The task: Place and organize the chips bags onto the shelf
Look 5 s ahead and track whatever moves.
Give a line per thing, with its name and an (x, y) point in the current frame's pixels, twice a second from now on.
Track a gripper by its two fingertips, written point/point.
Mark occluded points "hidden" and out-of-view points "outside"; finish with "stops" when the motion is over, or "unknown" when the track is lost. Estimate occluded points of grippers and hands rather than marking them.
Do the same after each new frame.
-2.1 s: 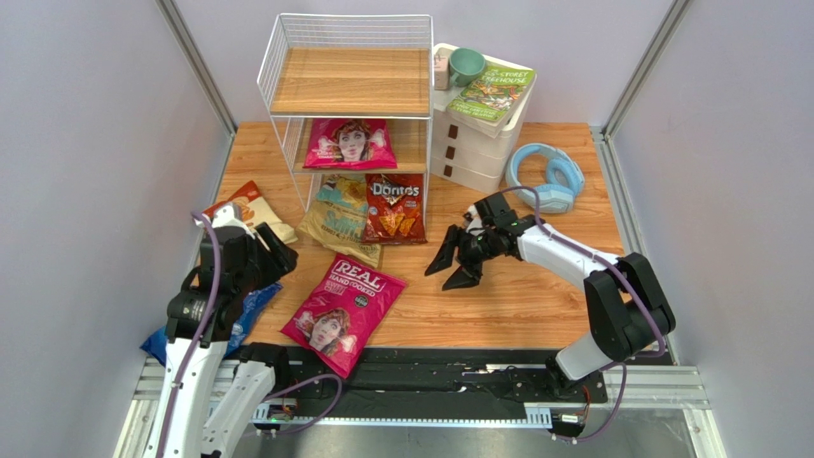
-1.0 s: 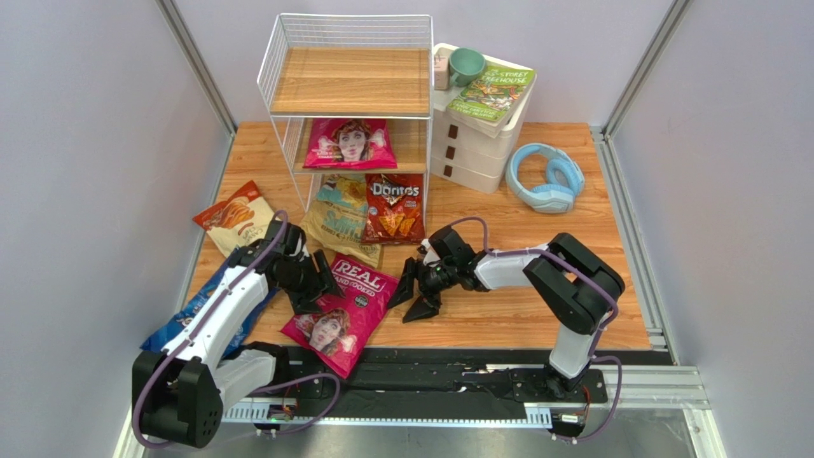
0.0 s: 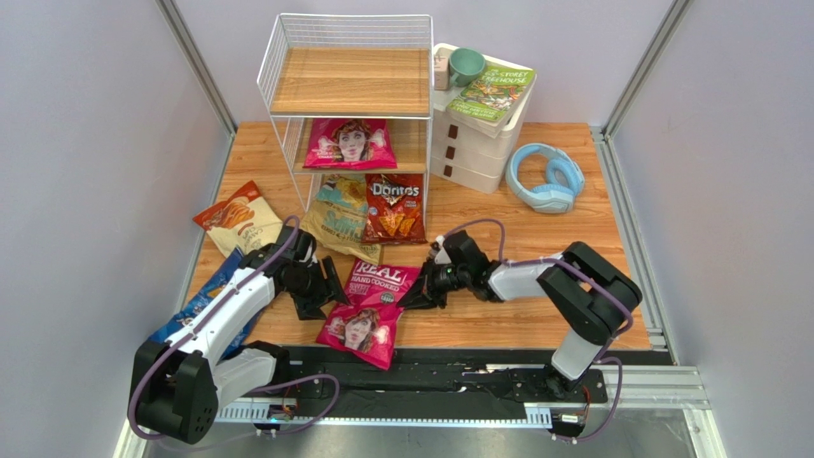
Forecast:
pink REAL chips bag: (369, 310) (392, 304) (398, 314) (397, 311) (392, 303) (378, 285) (385, 249) (387, 246) (384, 248) (382, 249) (386, 256)
left gripper: (350, 303)/(323, 318) (361, 289)/(338, 302) (371, 293)/(350, 307) (384, 302)/(366, 312) (383, 300)/(378, 303) (370, 276)/(366, 279) (375, 236)/(372, 240) (375, 233)/(373, 237) (375, 235)/(373, 239) (375, 236)/(373, 240) (369, 236)/(363, 244)
right gripper: (398, 303)/(402, 307) (421, 294)/(425, 298) (423, 302)/(427, 306) (419, 299)/(424, 303) (420, 289)/(429, 294) (427, 266)/(440, 277) (419, 259)/(434, 281) (399, 252)/(416, 282) (393, 239)/(413, 273) (387, 242)/(407, 273) (392, 254)/(398, 260)

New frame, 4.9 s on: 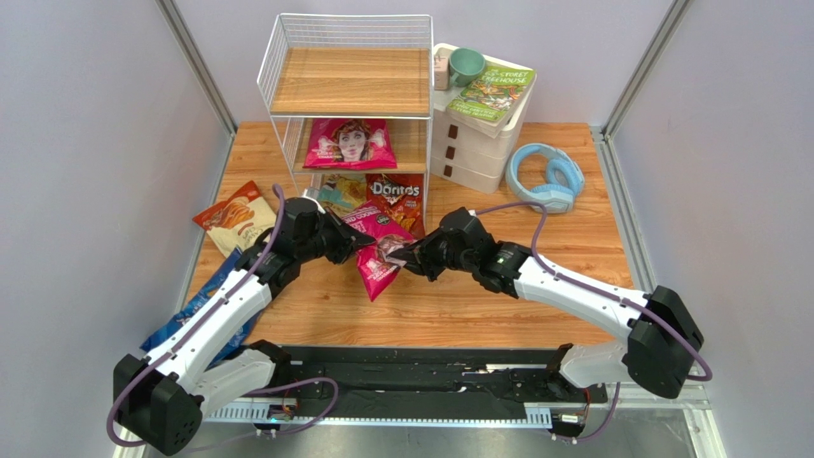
pink REAL chips bag: (380, 249) (409, 280) (396, 258) (414, 294) (422, 303) stops
left gripper: (375, 239)/(373, 243) (348, 225)/(325, 246) (340, 254)/(317, 273) (362, 277)/(347, 297) (390, 292)/(373, 315) (401, 288)/(385, 313) (414, 287)/(398, 304) (407, 284)/(403, 289) (404, 290)/(401, 294) (403, 296)/(400, 300) (404, 302)/(401, 306)
right gripper: (388, 254)/(394, 261) (407, 253)/(412, 258) (401, 236)/(406, 241) (422, 283)/(425, 287) (435, 304)/(439, 308) (438, 308)/(441, 312) (437, 306)/(442, 311) (435, 298)/(453, 313) (434, 300)/(455, 329) (437, 297)/(458, 334) (436, 293)/(459, 330)

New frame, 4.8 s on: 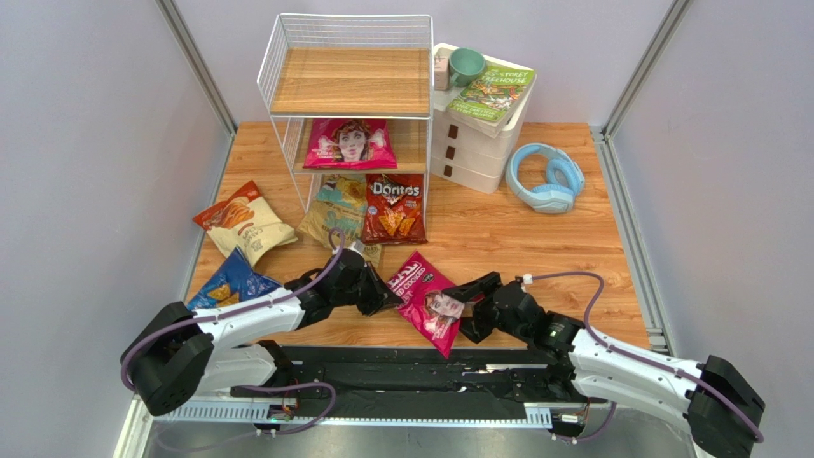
pink REAL chips bag: (427, 302) (425, 303) (423, 299) (428, 298) (400, 230) (377, 142) (350, 69) (354, 48) (379, 61) (398, 66) (406, 64)
left gripper: (403, 300)/(401, 304) (406, 304)/(402, 308) (404, 303)/(401, 307) (385, 268)/(373, 276) (345, 268)/(329, 279) (319, 268)/(302, 282) (310, 274)/(293, 288) (308, 262)/(289, 276) (308, 237)/(286, 251) (290, 195)/(268, 213) (279, 166)/(257, 187)
right gripper: (440, 291)/(462, 331) (431, 295)/(455, 327) (427, 296)/(440, 309) (439, 290)/(443, 296) (408, 219)/(412, 224) (389, 132)/(393, 137) (366, 57)/(370, 63) (369, 35)/(373, 42) (390, 48)/(392, 54) (407, 51)/(409, 57) (415, 49)/(417, 55)

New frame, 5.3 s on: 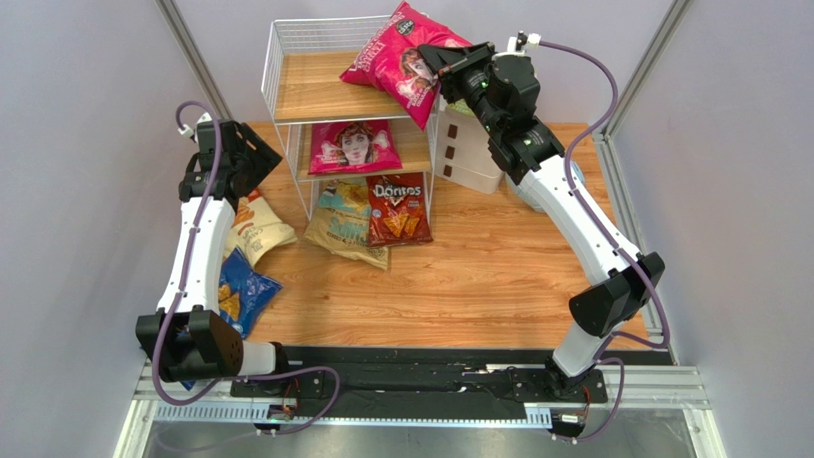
pink REAL chips bag: (408, 62) (406, 52) (380, 71) (392, 75) (394, 77) stops
tan and teal chips bag: (348, 220) (362, 226) stops
left gripper: (282, 156)/(259, 181) (299, 172)/(274, 200) (302, 175)/(275, 203) (303, 176)/(275, 204) (303, 176)/(275, 204) (303, 176)/(275, 204) (303, 176)/(275, 204) (303, 176)/(275, 204) (303, 176)/(275, 204) (303, 177)/(275, 206) (277, 198)/(253, 224)
right gripper: (417, 47)/(420, 53) (419, 35)/(422, 41) (390, 51)/(394, 58) (405, 57)/(405, 71) (424, 52)/(419, 94) (436, 74)/(433, 108) (434, 81)/(434, 111) (440, 76)/(435, 108) (441, 74)/(436, 111) (500, 97)/(500, 137) (477, 153)/(494, 179)

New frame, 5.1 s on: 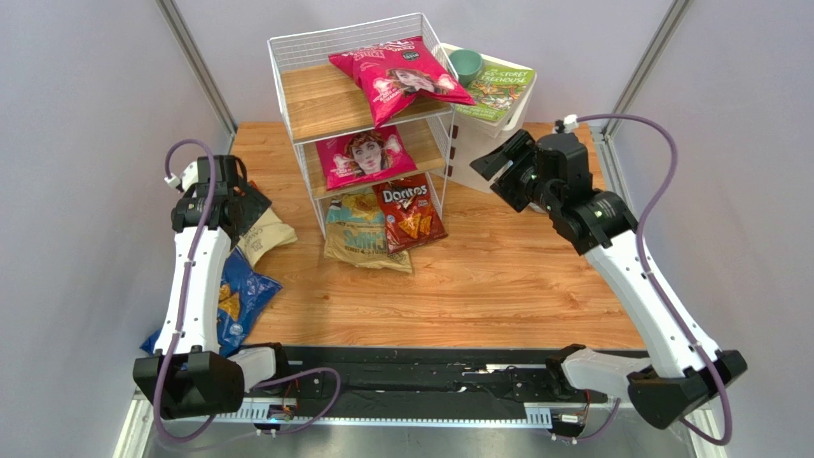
cream and orange chips bag: (246, 224) (246, 224) (246, 224) (247, 224) (251, 223) (257, 221) (258, 219) (256, 212) (258, 213) (266, 235) (274, 243)
left gripper: (271, 202)/(248, 228) (238, 218)/(216, 245) (226, 223)/(206, 258) (236, 225)/(216, 259) (250, 230)/(232, 258) (257, 230)/(242, 258) (255, 228)/(243, 249) (251, 227)/(247, 233) (251, 225)/(247, 230) (262, 242)/(258, 247) (271, 251)/(268, 256)
right gripper: (471, 164)/(491, 187) (459, 193)/(477, 209) (449, 213)/(464, 228) (454, 227)/(466, 243) (456, 227)/(468, 242) (460, 228)/(470, 243) (462, 234)/(471, 248) (460, 235)/(469, 246) (447, 228)/(458, 240) (423, 233)/(436, 247) (384, 245)/(400, 260)

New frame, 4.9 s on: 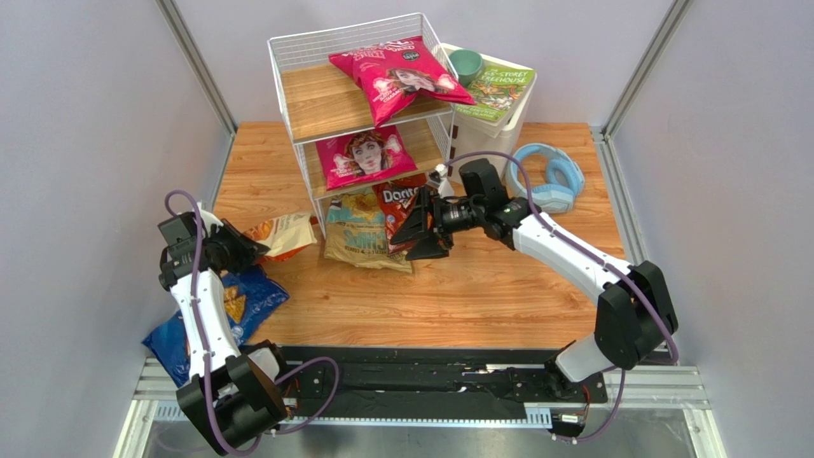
cream and orange chips bag: (272, 240) (282, 253) (285, 261) (288, 261) (288, 261) (285, 260) (280, 257) (278, 250) (276, 250) (279, 256) (281, 255)
blue chips bag: (215, 319) (215, 322) (215, 332) stops
left gripper: (270, 248)/(266, 253) (278, 262)/(275, 267) (287, 270)/(283, 273) (292, 271)/(288, 274) (294, 271)/(291, 275) (292, 262)/(283, 275) (282, 248)/(269, 267) (267, 243)/(261, 251) (267, 237)/(263, 241) (272, 242)/(268, 246) (273, 243)/(269, 247)
right gripper: (389, 243)/(406, 258) (363, 251)/(381, 268) (346, 252)/(364, 271) (325, 255)/(344, 271) (317, 261)/(328, 270) (315, 266)/(319, 271) (300, 265)/(305, 270) (284, 260)/(290, 267) (292, 261)/(298, 285) (319, 219)/(324, 243) (325, 241)/(332, 264)

